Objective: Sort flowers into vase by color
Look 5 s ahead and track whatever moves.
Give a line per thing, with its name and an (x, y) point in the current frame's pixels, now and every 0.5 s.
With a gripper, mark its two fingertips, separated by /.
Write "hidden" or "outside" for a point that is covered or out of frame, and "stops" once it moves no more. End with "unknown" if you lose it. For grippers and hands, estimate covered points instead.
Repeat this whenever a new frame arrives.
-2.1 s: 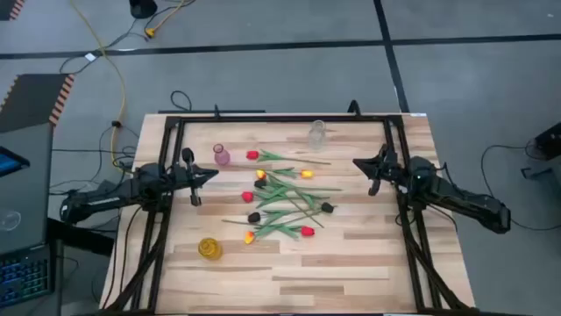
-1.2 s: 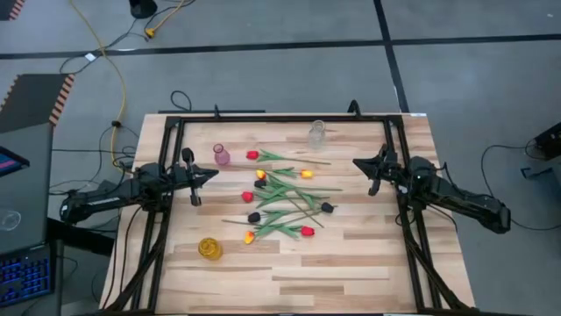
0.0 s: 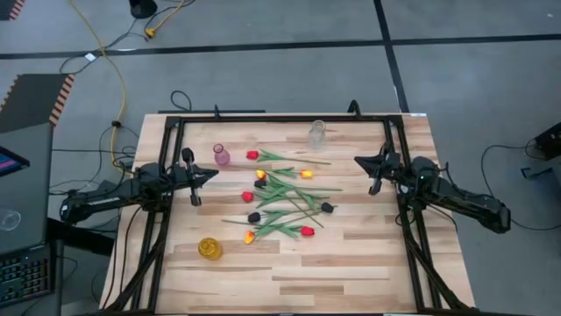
robot's right gripper: (354, 159)/(354, 158) (355, 160)/(358, 150) (353, 156)/(356, 143) (321, 148)/(326, 134) (295, 148)/(299, 133) (283, 152)/(285, 139) (281, 156)/(283, 143) (283, 160)/(285, 148) (285, 161)/(286, 148) (290, 164)/(291, 152) (296, 168)/(297, 158)

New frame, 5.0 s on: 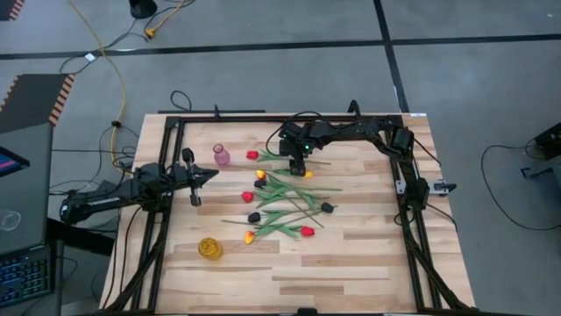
red tulip: (280, 158) (280, 159) (281, 157) (277, 150) (280, 137) (285, 122) (292, 109) (302, 97) (300, 101) stops
robot's right gripper: (296, 168)/(297, 158) (296, 163)/(296, 160) (293, 157)/(293, 157) (289, 152)/(289, 152) (285, 138)/(285, 138) (290, 127)/(290, 127) (304, 107)/(304, 107) (306, 105)/(306, 105) (305, 109)/(305, 109) (308, 111)/(308, 111) (309, 114)/(309, 113)

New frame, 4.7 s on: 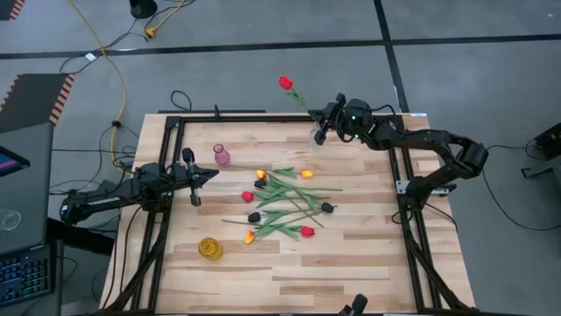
red tulip: (302, 102) (303, 104) (307, 107) (310, 109) stops
robot's left gripper: (219, 172)/(219, 172) (219, 172)/(219, 172) (219, 172)/(219, 172) (218, 168)/(218, 169) (211, 157)/(214, 163) (224, 154)/(226, 160) (247, 154)/(249, 161) (268, 159)/(269, 166) (273, 167)/(273, 173) stops
robot's right gripper: (308, 112)/(309, 111) (309, 114)/(309, 112) (308, 116)/(311, 111) (318, 121)/(324, 112) (331, 129)/(338, 120) (328, 135)/(334, 125) stops

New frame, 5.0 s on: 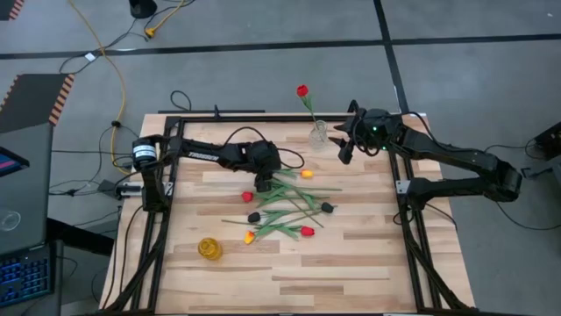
yellow tulip: (279, 171) (279, 171) (278, 165) (278, 159) (272, 152) (248, 139) (229, 126) (231, 124) (230, 124) (222, 126) (219, 130)
robot's left gripper: (272, 165)/(272, 171) (271, 167)/(271, 173) (272, 168)/(272, 171) (272, 165)/(272, 165) (268, 158)/(268, 158) (245, 140)/(245, 140) (230, 125)/(230, 126) (234, 124)/(234, 124) (234, 123)/(234, 123) (219, 128)/(219, 128) (223, 131)/(223, 131)

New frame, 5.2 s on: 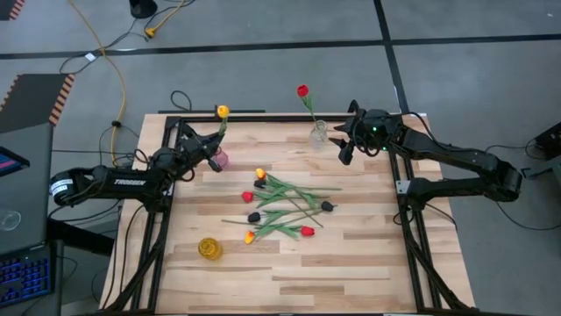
robot's left gripper: (224, 132)/(225, 133) (222, 130)/(223, 131) (223, 131)/(224, 132) (223, 132)/(225, 134) (220, 129)/(228, 137) (222, 130)/(230, 140) (216, 126)/(225, 136) (215, 131)/(222, 142) (219, 135)/(225, 147) stops
robot's right gripper: (329, 139)/(334, 129) (329, 139)/(334, 129) (329, 139)/(334, 129) (329, 139)/(334, 129) (329, 139)/(334, 129) (324, 149)/(328, 138) (310, 163)/(312, 152) (297, 178)/(299, 167) (295, 185)/(297, 175) (294, 187)/(294, 179) (291, 189)/(292, 182)

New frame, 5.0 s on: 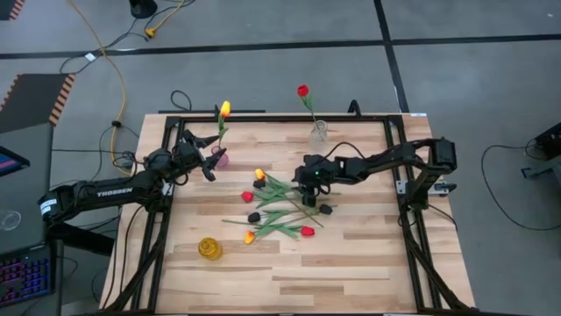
black tulip: (291, 189) (291, 189) (291, 189) (290, 190) (289, 187) (283, 177) (276, 162) stops
robot's left gripper: (220, 137)/(226, 148) (221, 138)/(227, 149) (221, 138)/(227, 149) (221, 138)/(227, 149) (221, 138)/(227, 149) (223, 141)/(228, 153) (228, 153)/(230, 167) (238, 155)/(240, 170) (268, 151)/(270, 166) (277, 154)/(278, 169) (277, 158)/(278, 162)
robot's right gripper: (291, 189)/(292, 182) (293, 190)/(294, 183) (294, 192)/(294, 185) (294, 190)/(294, 188) (293, 187)/(293, 186) (288, 177)/(288, 176) (278, 162)/(278, 161) (277, 155)/(277, 154) (277, 161)/(277, 159) stops

